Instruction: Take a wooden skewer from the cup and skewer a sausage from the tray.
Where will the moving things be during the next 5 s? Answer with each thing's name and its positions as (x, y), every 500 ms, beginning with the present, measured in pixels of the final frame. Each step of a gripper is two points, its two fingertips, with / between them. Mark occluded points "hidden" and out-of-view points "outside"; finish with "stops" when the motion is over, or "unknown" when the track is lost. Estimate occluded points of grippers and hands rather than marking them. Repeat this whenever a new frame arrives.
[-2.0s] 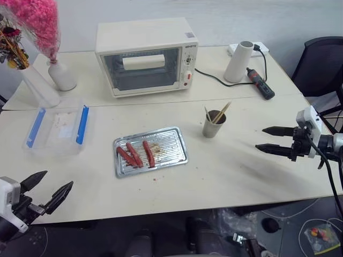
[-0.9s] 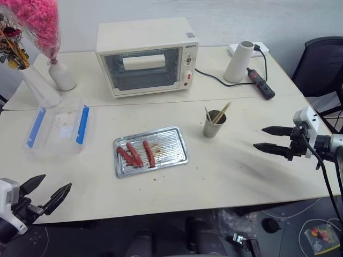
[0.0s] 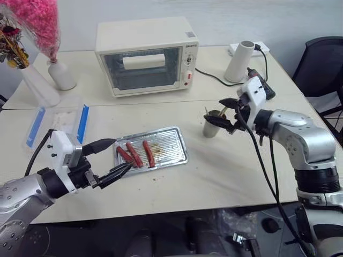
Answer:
wooden skewer: (210, 119) (211, 117) hidden hidden (213, 117) (199, 75) (174, 99) (183, 97) (178, 93) (168, 91) (162, 95)
metal cup: (213, 124) (213, 123) (214, 124) (216, 125) (217, 128) stops
left gripper: (116, 140)/(133, 163) (118, 139)/(135, 160) (116, 140)/(133, 162) (115, 138)/(133, 159) (118, 134)/(136, 157) (136, 115)/(157, 134) (147, 109)/(169, 126) (150, 104)/(173, 120) (157, 101)/(179, 117) (160, 92)/(180, 108) (157, 87)/(174, 98)
right gripper: (219, 101)/(204, 116) (214, 106)/(199, 120) (208, 106)/(199, 115) (206, 111)/(204, 114) (207, 106)/(205, 108) (196, 54)/(194, 56) (178, 78)/(176, 79) (188, 78)/(186, 80) (186, 74)/(184, 74) (175, 73)/(174, 72) (167, 81)/(166, 79)

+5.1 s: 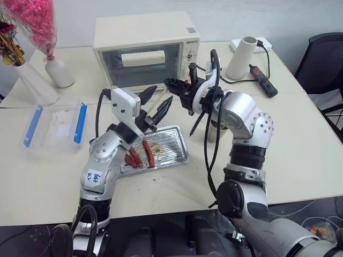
wooden skewer: (160, 96) (159, 98) (158, 97) (158, 98) (141, 98) (102, 121) (97, 124) (99, 119) (100, 118) (102, 118) (103, 120)
red sausage: (149, 154) (149, 154) (149, 154) (149, 154) (149, 154) (149, 154) (150, 153) (151, 152) (149, 150) (149, 147) (151, 145)
left gripper: (157, 86)/(173, 96) (144, 95)/(160, 104) (150, 97)/(160, 104) (154, 99)/(157, 101) (136, 101)/(138, 103) (99, 121)/(101, 124) (93, 124)/(95, 127) (93, 121)/(95, 124) (95, 120)/(97, 122) (96, 120)/(99, 123) (99, 122)/(101, 125)
right gripper: (166, 82)/(164, 81) (165, 82)/(164, 81) (165, 80)/(163, 79) (165, 82)/(163, 80) (174, 89)/(163, 73) (164, 118)/(156, 125) (155, 144)/(144, 157) (151, 148)/(141, 161) (149, 147)/(145, 154) (150, 144)/(147, 150) (152, 142)/(150, 147)

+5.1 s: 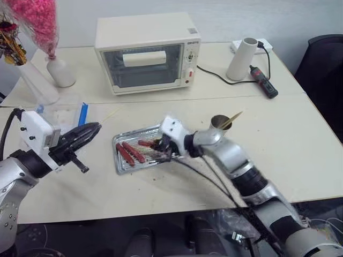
wooden skewer: (103, 120) (118, 143) (132, 154) (132, 154) (132, 154) (131, 153) (130, 150) (132, 150) (130, 149) (131, 148) (137, 147)
red sausage: (151, 144) (166, 139) (175, 146) (174, 146) (174, 146) (174, 145) (174, 145) (171, 144) (173, 143) (172, 143) (167, 143)
left gripper: (100, 123)/(102, 126) (115, 142)/(116, 146) (127, 153)/(127, 157) (127, 152)/(127, 157) (126, 153)/(126, 157) (125, 151)/(125, 156) (124, 149)/(124, 153) (126, 149)/(126, 153) (124, 147)/(124, 152) (124, 146)/(124, 151) (130, 145)/(130, 150)
right gripper: (152, 141)/(150, 147) (170, 135)/(167, 142) (180, 141)/(177, 149) (179, 141)/(176, 149) (178, 141)/(176, 149) (178, 141)/(176, 149) (178, 141)/(176, 148) (176, 140)/(173, 148) (178, 139)/(176, 147) (176, 138)/(174, 146) (172, 139)/(169, 147)

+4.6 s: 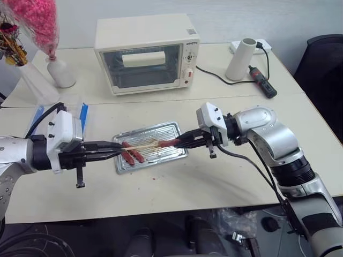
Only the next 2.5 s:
wooden skewer: (132, 148) (139, 146) (121, 139) (99, 134) (74, 131) (54, 129)
red sausage: (172, 142) (166, 143) (146, 130) (119, 124) (87, 121) (58, 119)
left gripper: (124, 146)/(124, 151) (131, 145)/(131, 149) (113, 139)/(114, 143) (84, 134)/(92, 137) (49, 128)/(67, 131) (18, 125)/(51, 128)
right gripper: (176, 138)/(174, 146) (170, 139)/(168, 147) (175, 112)/(174, 127) (176, 99)/(174, 119) (173, 94)/(171, 121) (171, 91)/(168, 124)

